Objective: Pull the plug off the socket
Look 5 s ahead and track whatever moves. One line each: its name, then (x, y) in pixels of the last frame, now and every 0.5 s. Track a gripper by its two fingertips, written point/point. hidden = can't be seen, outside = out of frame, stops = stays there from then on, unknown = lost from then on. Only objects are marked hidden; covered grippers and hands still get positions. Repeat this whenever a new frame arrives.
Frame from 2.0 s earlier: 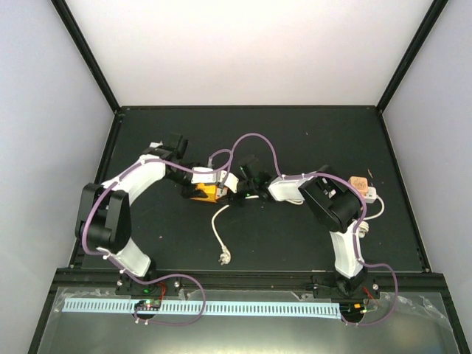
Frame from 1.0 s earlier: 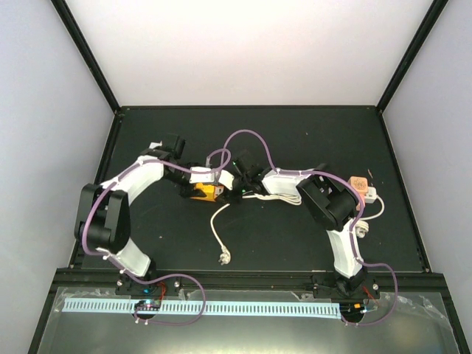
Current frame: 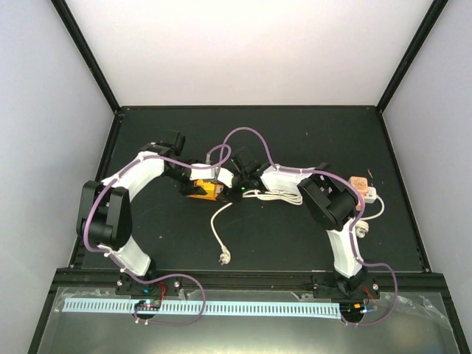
yellow cube adapter: (206, 189) (207, 192) (207, 190) (205, 185) (198, 170) (197, 150) (186, 133) (178, 128) (174, 129) (168, 131) (166, 131)
robot's left gripper: (208, 178)/(207, 194) (208, 182)/(208, 198) (209, 183)/(208, 199) (207, 182)/(207, 197) (192, 159)/(195, 175) (192, 146)/(199, 155) (175, 128)/(184, 131) (172, 129)/(181, 129) (170, 132)/(180, 131) (160, 134)/(174, 130) (153, 133)/(168, 129)
robot's right gripper: (218, 198)/(220, 187) (220, 203)/(223, 189) (221, 202)/(224, 191) (222, 201)/(225, 189) (222, 200)/(226, 187) (218, 198)/(224, 179) stops

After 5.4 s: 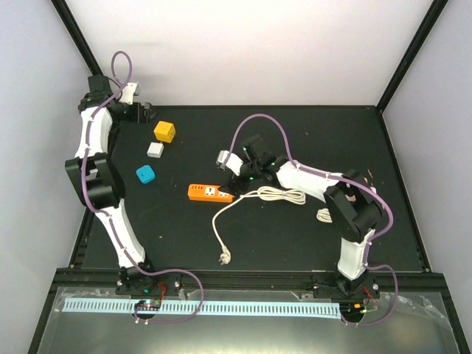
orange power strip: (210, 193) (210, 193) (210, 193) (210, 193) (210, 193) (218, 180) (245, 155) (263, 134) (273, 126) (280, 121) (280, 121)
robot's left gripper: (138, 112)/(158, 114) (152, 146)/(170, 160) (161, 162)/(178, 180) (160, 160)/(180, 175) stops
robot's right gripper: (220, 190)/(227, 167) (241, 198)/(248, 174) (247, 202)/(250, 179) (239, 204)/(239, 187) (238, 200)/(238, 192) (247, 186)/(247, 184) (273, 163)/(273, 162) (290, 144)/(290, 142) (304, 134)/(305, 131) (307, 143)/(310, 123) (321, 178)/(323, 155)

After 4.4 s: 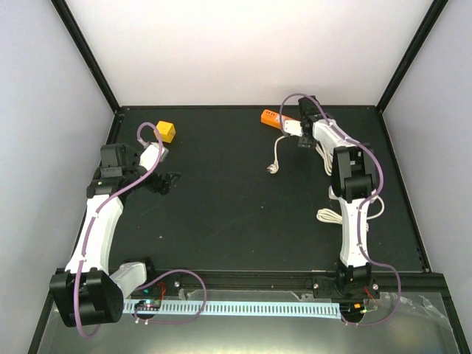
white power strip: (353, 192) (353, 192) (353, 192) hidden hidden (315, 191) (277, 189) (274, 194) stops
peach cube adapter: hidden (358, 186) hidden hidden hidden (318, 179) (284, 181) hidden (273, 187) stops
small pink plug: hidden (359, 201) (359, 201) (359, 203) (339, 201) hidden (280, 173) hidden (263, 177) stops
robot's left gripper: (158, 160)/(179, 175) (159, 160)/(180, 175) (161, 160)/(181, 176) (161, 161)/(181, 177) (160, 161)/(181, 177) (152, 162)/(175, 174) (130, 158)/(155, 163) (129, 155)/(153, 160) (153, 151)/(171, 165) (203, 175)/(210, 195) (217, 189)/(219, 199)
robot's right gripper: (307, 142)/(310, 124) (318, 166)/(321, 142) (334, 221)/(333, 201) (329, 217)/(329, 213) (298, 221)/(298, 218) (241, 215)/(241, 212) (189, 207)/(189, 205) (177, 215)/(178, 196) (220, 186)/(225, 165) (289, 185)/(302, 171) (310, 196)/(320, 189)

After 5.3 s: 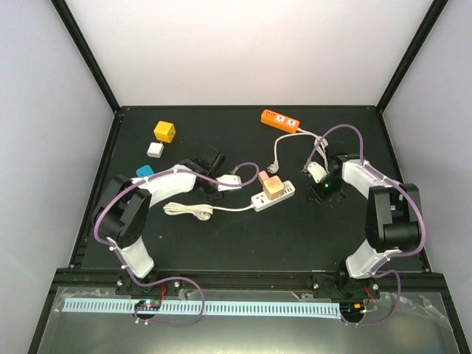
white power strip: (273, 196) (273, 196) (270, 202) (254, 207) (251, 207) (251, 207) (251, 207) (251, 207) (250, 207) (247, 209) (241, 210)
peach cube adapter: (273, 187) (273, 187) (270, 193) (254, 197) (250, 199) (250, 199) (250, 199) (250, 199) (249, 200) (245, 202) (239, 204)
small pink plug: (263, 177) (263, 177) (257, 187) (239, 199) (235, 201) (235, 201) (235, 201) (235, 201) (235, 202) (231, 204) (225, 207)
robot's left gripper: (219, 188)/(221, 196) (226, 203)/(226, 211) (234, 218)/(233, 227) (237, 229)/(236, 239) (238, 222)/(235, 242) (219, 194)/(221, 219) (212, 166)/(221, 193) (220, 176)/(223, 201) (221, 192)/(222, 215) (220, 196)/(220, 216) (214, 203)/(214, 220)
robot's right gripper: (308, 199)/(317, 194) (303, 194)/(311, 189) (290, 196)/(297, 191) (266, 199)/(271, 192) (262, 194)/(269, 183) (270, 193)/(278, 171) (256, 183)/(266, 158) (255, 206)/(257, 180) (249, 214)/(249, 190) (249, 209)/(250, 194) (240, 212)/(240, 196)

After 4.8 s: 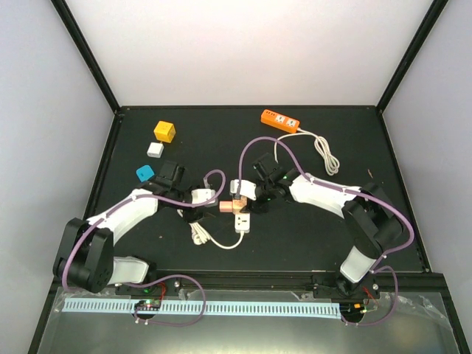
white power strip: (242, 210) (240, 211) (239, 211) (238, 212) (237, 212) (233, 211) stops
peach cube adapter: (240, 204) (237, 204) (236, 205) (235, 205) (233, 205) (230, 205) stops
small pink plug: (226, 206) (224, 207) (223, 208) (222, 209) (220, 208) (217, 208) (215, 207) (207, 202) (195, 193) (183, 161) hidden
robot's left gripper: (214, 201)/(214, 218) (217, 201)/(217, 217) (219, 204)/(219, 216) (219, 205)/(219, 212) (216, 204)/(216, 211) (213, 204)/(213, 212) (211, 203)/(211, 210) (199, 200)/(199, 207) (190, 190)/(192, 198) (173, 155)/(178, 161) (168, 144)/(173, 149)

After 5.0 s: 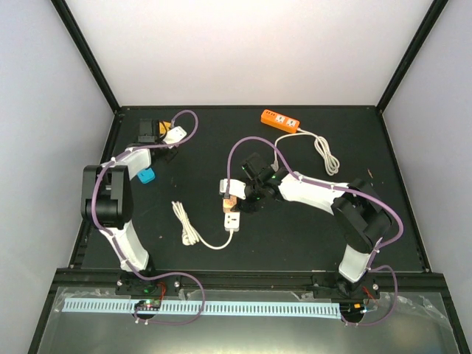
robot's left gripper: (168, 144)/(173, 149) (173, 144)/(178, 150) (176, 149)/(185, 159) (179, 140)/(195, 159) (189, 147)/(201, 168) (203, 167)/(207, 191) (222, 179)/(220, 203) (229, 191)/(225, 213) (232, 193)/(228, 211) stops
robot's right gripper: (233, 210)/(234, 195) (233, 210)/(234, 195) (233, 210)/(234, 195) (233, 210)/(234, 195) (242, 223)/(244, 198) (249, 214)/(255, 190) (244, 216)/(248, 191) (238, 216)/(241, 191) (233, 214)/(236, 190) (233, 215)/(235, 192) (231, 213)/(232, 192)

